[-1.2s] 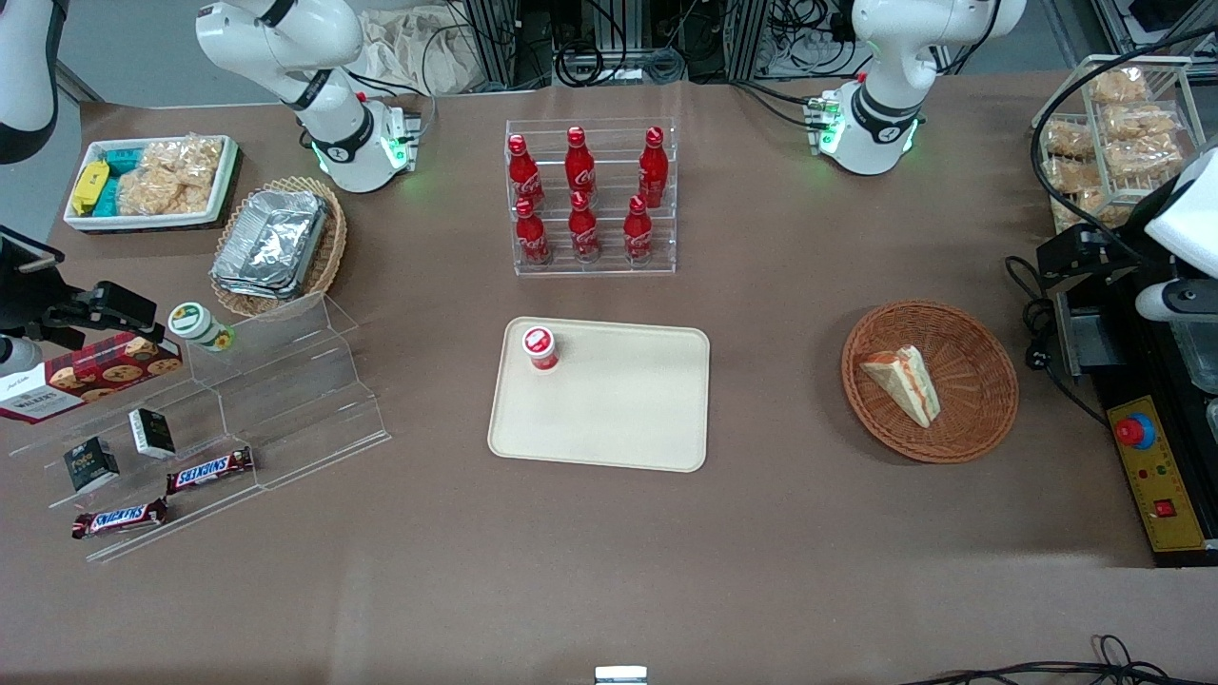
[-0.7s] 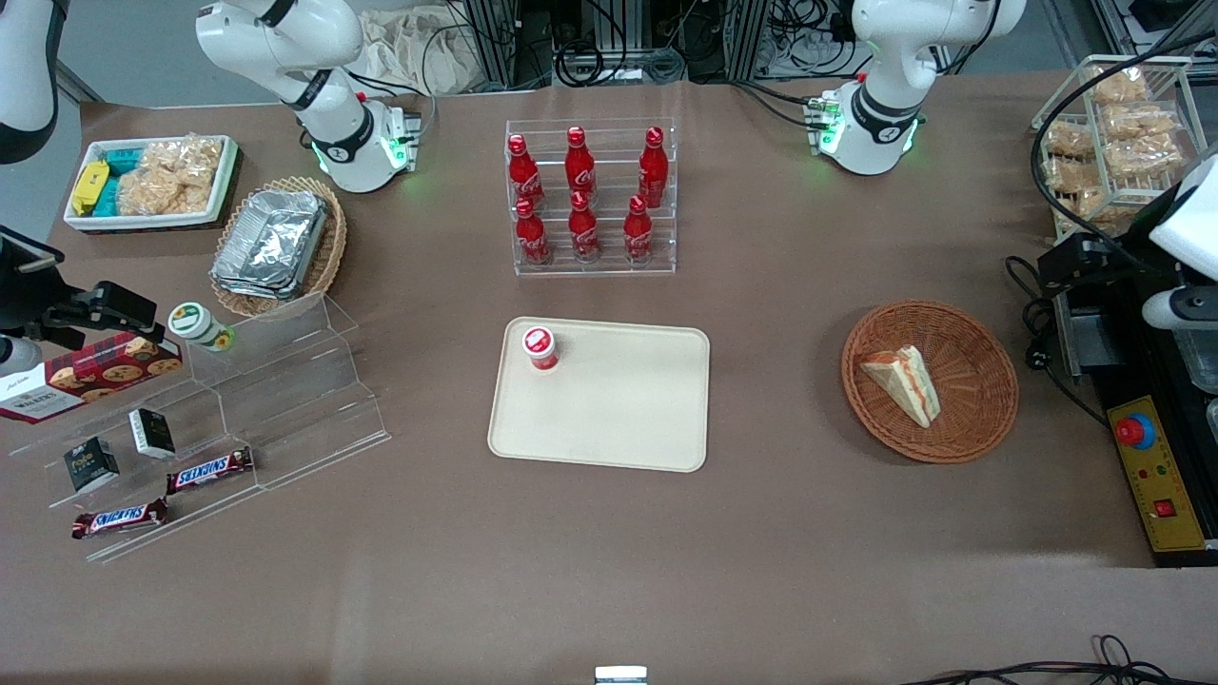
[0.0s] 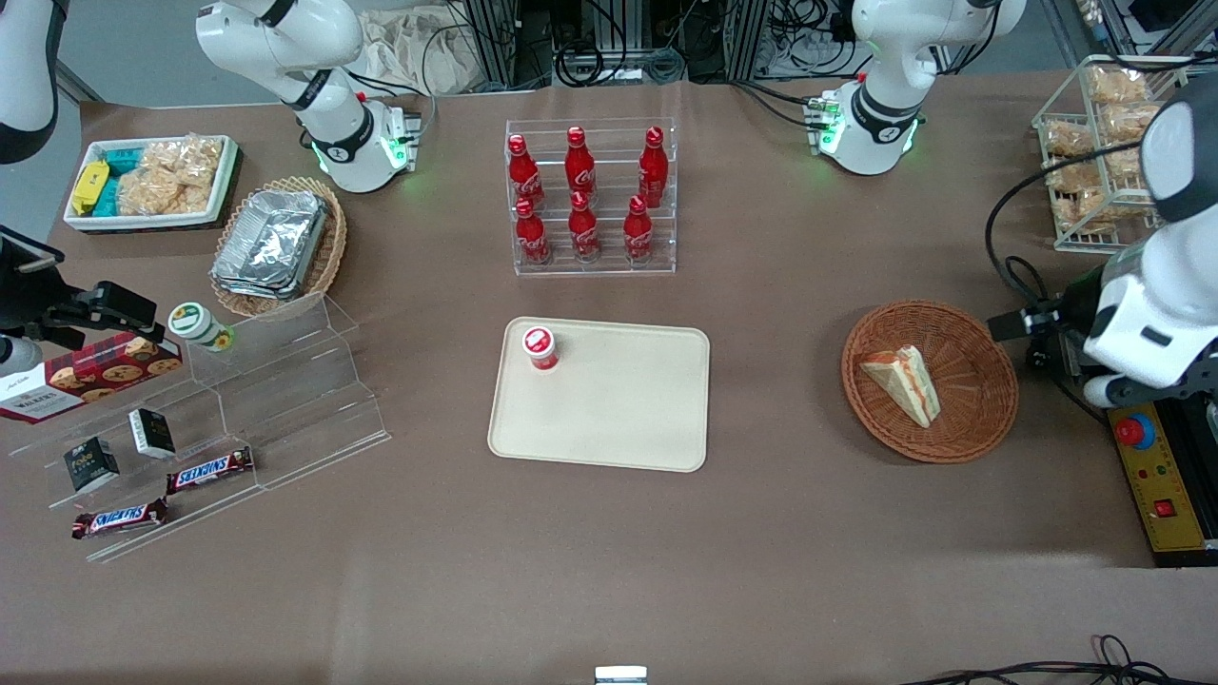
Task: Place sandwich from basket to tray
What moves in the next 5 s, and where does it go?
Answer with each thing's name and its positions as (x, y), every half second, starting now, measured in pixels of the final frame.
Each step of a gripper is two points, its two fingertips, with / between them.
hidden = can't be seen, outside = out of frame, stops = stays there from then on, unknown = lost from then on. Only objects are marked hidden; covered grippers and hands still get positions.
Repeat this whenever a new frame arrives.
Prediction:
wrapped triangular sandwich: (904, 382) (904, 382) (904, 382) (904, 382) (905, 382) (921, 381) (952, 349) (870, 288) (712, 264) hidden hidden
gripper: (999, 343)/(1072, 326) (950, 392)/(1003, 366) (918, 398)/(963, 372) (904, 406)/(944, 380) (901, 403)/(931, 383) (911, 401)/(927, 392) (952, 362)/(968, 358) (858, 278)/(876, 277) (698, 248)/(714, 249) (679, 369)/(691, 370) (660, 402)/(671, 403)

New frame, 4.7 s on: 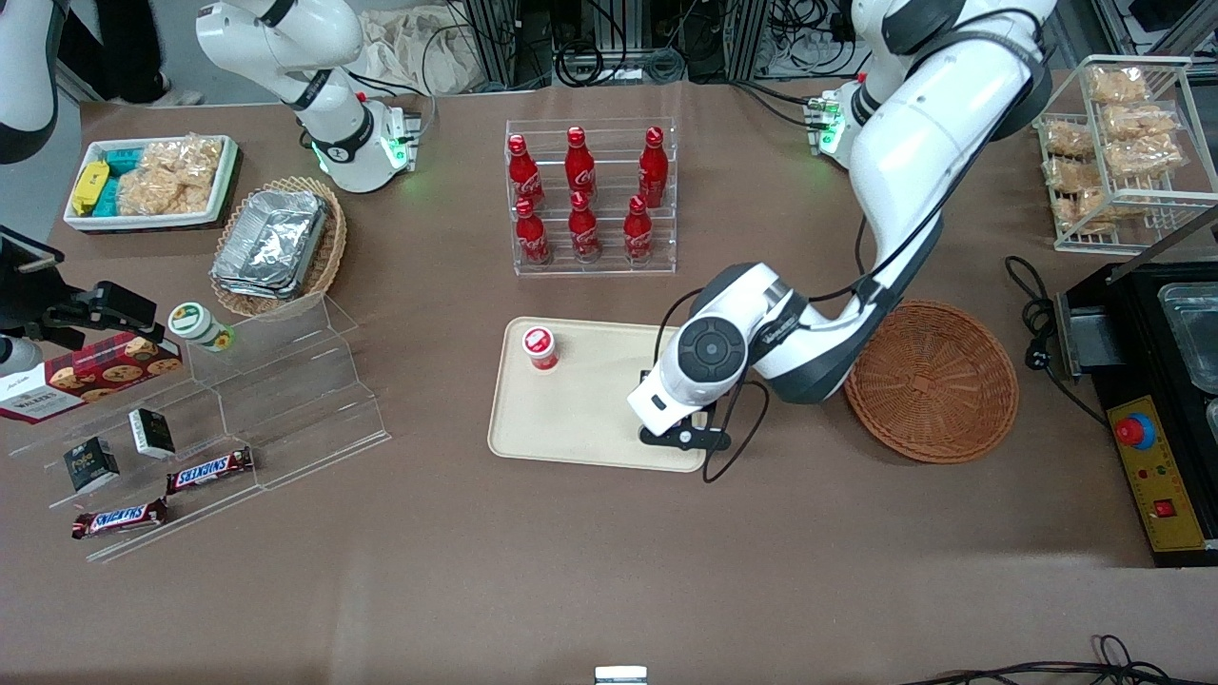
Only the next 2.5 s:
gripper: (672, 395)/(684, 395) (650, 405)/(665, 407) (647, 412)/(698, 416) (732, 426)/(796, 421) (777, 402)/(847, 393) (942, 389)/(1022, 387)

